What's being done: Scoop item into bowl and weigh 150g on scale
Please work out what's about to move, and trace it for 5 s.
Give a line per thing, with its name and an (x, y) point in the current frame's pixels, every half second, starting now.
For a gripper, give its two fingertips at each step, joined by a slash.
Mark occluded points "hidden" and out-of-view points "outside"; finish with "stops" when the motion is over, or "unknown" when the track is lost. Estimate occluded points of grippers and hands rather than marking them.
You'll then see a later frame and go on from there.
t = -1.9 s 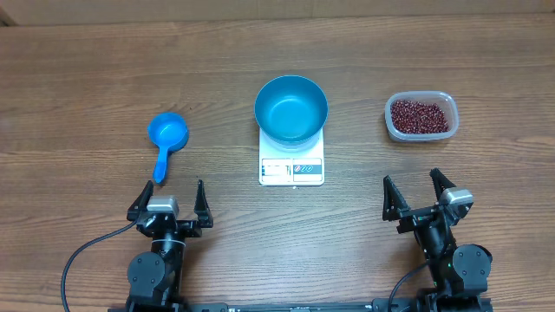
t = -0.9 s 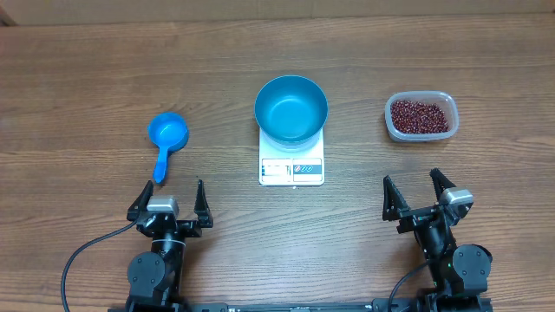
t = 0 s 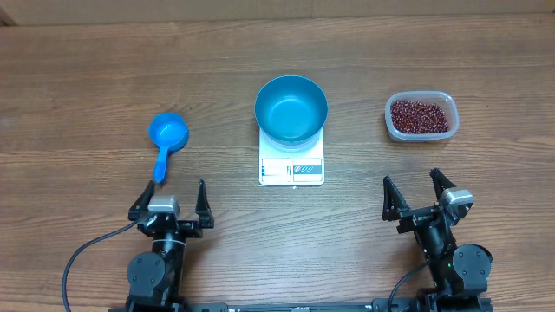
blue measuring scoop: (166, 141) (166, 141) (166, 141) (166, 141) (166, 141) (166, 141) (168, 141) (169, 140) (170, 139) (169, 139) (165, 130)
robot's left gripper: (154, 182)/(201, 183) (136, 197)/(191, 202) (134, 140)/(192, 142) (138, 131)/(172, 128) (125, 166)/(169, 155) (149, 171)/(179, 164) (162, 165)/(196, 156) (167, 154)/(188, 148) (167, 153)/(182, 148) (167, 153)/(177, 150) (169, 150)/(174, 148)

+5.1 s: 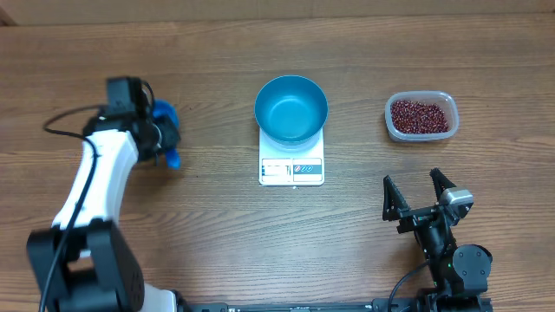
blue measuring scoop: (164, 127) (179, 83) (218, 85) (257, 86) (276, 87) (295, 88) (298, 89) (301, 89) (303, 88) (304, 87) (330, 83)
robot's left gripper: (165, 138)/(170, 136) (186, 100)/(188, 96) (216, 105)/(217, 100) (259, 99)/(259, 94) (277, 101)/(278, 95) (305, 102)/(306, 96) (303, 101)/(304, 95) (308, 104)/(309, 98) (311, 102)/(311, 96) (311, 102)/(311, 96) (292, 108)/(317, 78)
robot's right gripper: (389, 178)/(432, 170) (389, 178)/(432, 170) (386, 179)/(426, 169) (405, 158)/(447, 163) (393, 110)/(413, 114) (325, 122)/(354, 127) (300, 112)/(327, 116) (309, 107)/(320, 108) (309, 105)/(316, 105) (312, 105)/(312, 105) (337, 93)/(337, 93)

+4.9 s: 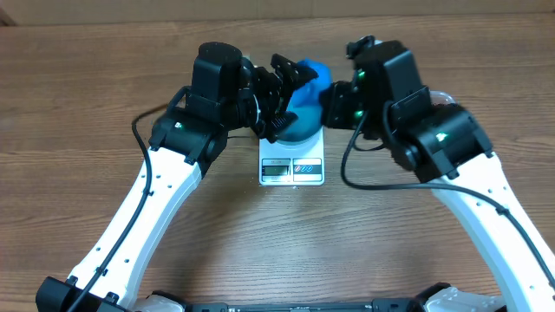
blue measuring scoop: (315, 82) (393, 88) (428, 103) (430, 102) (441, 93) (447, 94) (447, 103) stops
robot's left gripper: (296, 113)/(315, 74) (287, 121)/(287, 121) (304, 155)/(304, 155) (318, 157)/(318, 157) (316, 144)/(316, 144) (310, 149)/(310, 149) (314, 148)/(314, 148) (308, 161)/(308, 161) (301, 171)/(301, 171) (306, 171)/(307, 171) (305, 168)/(305, 168)
robot's right gripper: (327, 96)/(327, 96) (405, 96)/(405, 96) (439, 106)/(439, 106) (438, 106)/(439, 106) (456, 93)/(456, 93) (462, 91)/(462, 91) (448, 99)/(448, 99) stops

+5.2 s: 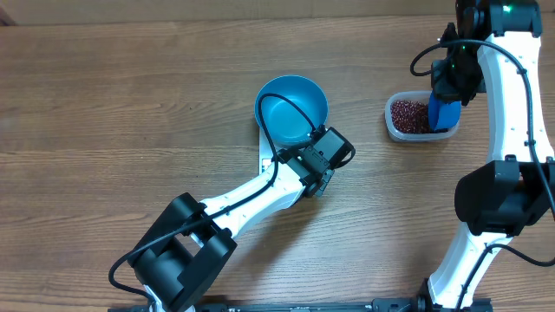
robot's left gripper: (306, 167)/(306, 167) (303, 167)/(303, 167) (299, 167)/(299, 167) (296, 169)/(296, 169) (297, 167)/(297, 167) (297, 167)/(297, 167) (297, 165)/(297, 165) (288, 165)/(289, 165) (285, 172)/(285, 172) (286, 173)/(286, 173) (276, 152)/(277, 152)

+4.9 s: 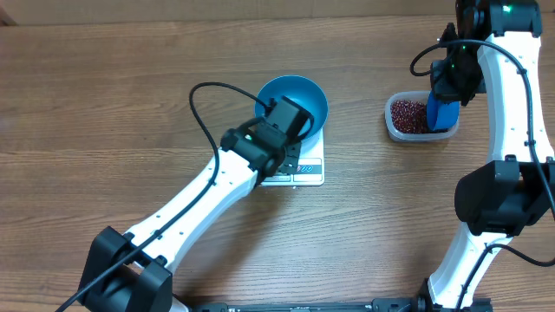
blue measuring scoop: (443, 107) (443, 107) (437, 110) (434, 111) (434, 112) (434, 112) (433, 112) (433, 112) (433, 113) (431, 114) (428, 114)
robot's right gripper: (446, 100)/(446, 100) (446, 100)/(446, 100) (435, 105)/(436, 105) (433, 108)/(433, 108) (430, 108)/(435, 108) (431, 107)/(434, 107) (428, 105)/(435, 106) (429, 108)/(430, 109) (429, 106)/(429, 106) (424, 110)/(424, 110) (422, 111)/(422, 111)

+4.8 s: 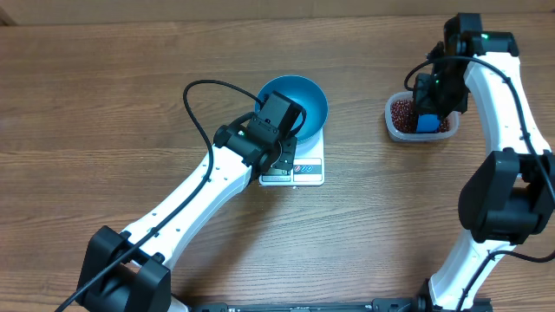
blue measuring scoop: (428, 114) (427, 114) (426, 114) (430, 114) (436, 114) (442, 114) (443, 114) (454, 95) (420, 66) (363, 82) (315, 93)
robot's left gripper: (276, 149)/(277, 149) (277, 149)/(277, 149) (278, 147)/(278, 147) (276, 147)/(279, 148) (268, 146)/(286, 150) (259, 145)/(294, 153) stops
robot's right gripper: (420, 111)/(420, 111) (428, 113)/(428, 113) (420, 117)/(420, 117) (430, 119)/(430, 119) (446, 122)/(446, 122) (451, 124)/(451, 124) (453, 121)/(453, 121) (465, 104)/(465, 104) (429, 76)/(429, 76) (352, 84)/(352, 84) (328, 90)/(328, 90)

